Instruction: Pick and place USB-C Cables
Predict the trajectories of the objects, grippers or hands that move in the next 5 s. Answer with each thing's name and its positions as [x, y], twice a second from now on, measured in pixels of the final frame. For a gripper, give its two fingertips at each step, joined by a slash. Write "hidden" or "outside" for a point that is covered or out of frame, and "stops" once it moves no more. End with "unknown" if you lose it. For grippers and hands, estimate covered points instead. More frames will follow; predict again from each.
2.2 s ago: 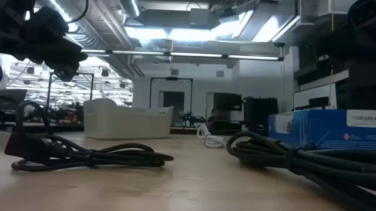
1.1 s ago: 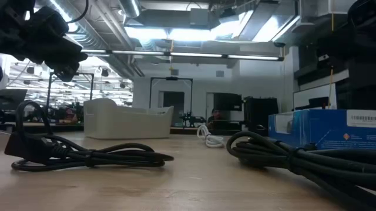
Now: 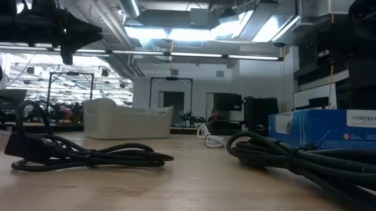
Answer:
robot's left gripper: [103, 35]/[102, 30] outside outside outside outside outside [23, 28]/[9, 17] [126, 64]/[122, 58] [185, 14]/outside outside [175, 41]/[168, 14]
robot's right gripper: [331, 34]/[318, 40] [331, 29]/[318, 36] [331, 31]/[318, 38] [331, 32]/[318, 39] [331, 33]/[318, 40] [331, 34]/[318, 41] [331, 36]/[318, 42] [331, 36]/[318, 42] [331, 36]/[318, 42] [331, 39]/[317, 46] [331, 43]/[318, 49]

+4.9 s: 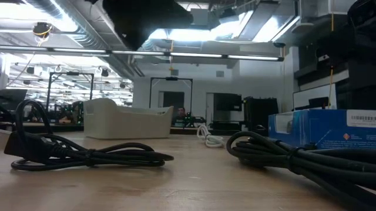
bundled black power cord: [82, 149] [82, 149] [80, 148] [115, 125] [151, 53] [127, 72] hidden hidden hidden hidden hidden
robot's left gripper: [190, 19]/outside [97, 135]/[83, 133] [71, 183]/[52, 189] [115, 147]/[115, 147] [160, 51]/[160, 51] [130, 78]/[130, 78] [134, 85]/[137, 86] [138, 82]/[142, 82] stops
robot's right gripper: [331, 43]/[318, 49] [331, 43]/[318, 49] [331, 43]/[318, 49] [331, 43]/[318, 49] [331, 42]/[318, 49] [331, 43]/[317, 49] [331, 43]/[317, 49] outside outside outside outside

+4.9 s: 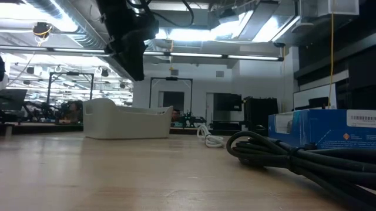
coiled light grey cable: hidden hidden hidden hidden hidden hidden hidden [226, 13] [204, 24] [176, 36] [160, 52]
robot's left gripper: [139, 80]/[142, 80] [139, 79]/[143, 80] [140, 79]/[143, 79] [141, 78]/[144, 79] [142, 78]/[145, 79] [143, 72]/[145, 74] [143, 70]/[145, 72] [122, 60]/[124, 63] [93, 48]/[95, 51] [76, 60]/[79, 62] [87, 52]/[91, 51]
robot's right gripper: outside outside outside outside outside outside outside [245, 9]/[245, 9] [211, 41]/[211, 41] [168, 34]/[169, 34] [161, 69]/[161, 69]

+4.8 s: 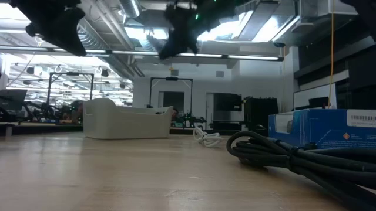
coiled light grey cable: [161, 49] [157, 57] [142, 72] hidden hidden hidden hidden hidden hidden hidden hidden
robot's left gripper: [83, 54]/[86, 54] [87, 54]/[91, 53] [89, 55]/[92, 56] [89, 55]/[92, 55] [89, 55]/[92, 56] [88, 56]/[92, 56] [89, 56]/[92, 56] [89, 56]/[92, 56] [103, 48]/[105, 46] outside outside
robot's right gripper: [159, 60]/[160, 60] [159, 67]/[159, 68] [142, 81]/[142, 82] [141, 76]/[143, 80] [215, 41]/[215, 51] [264, 43]/[257, 49] [303, 46]/[297, 50] [305, 70]/[300, 75] [312, 73]/[305, 81] [305, 75]/[299, 82] [305, 75]/[299, 82]

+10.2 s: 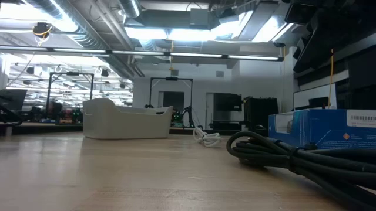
coiled black USB cable: hidden [75, 14] [119, 66] hidden hidden hidden hidden hidden hidden hidden hidden
robot's left gripper: outside outside [122, 60]/[122, 60] [133, 79]/[132, 79] [131, 80]/[129, 80] [88, 55]/[86, 53] [75, 18]/[71, 16] [110, 51]/[108, 51] [148, 67]/[146, 66] [134, 72]/[130, 71] [132, 61]/[128, 59]
robot's right gripper: [301, 70]/[295, 78] [300, 69]/[294, 77] [300, 69]/[294, 77] [301, 71]/[295, 78] [303, 72]/[296, 79] [303, 72]/[297, 79] [298, 72]/[293, 79] [283, 53]/[277, 61] [255, 56]/[255, 61] [253, 78]/[250, 81] [250, 74]/[248, 78]

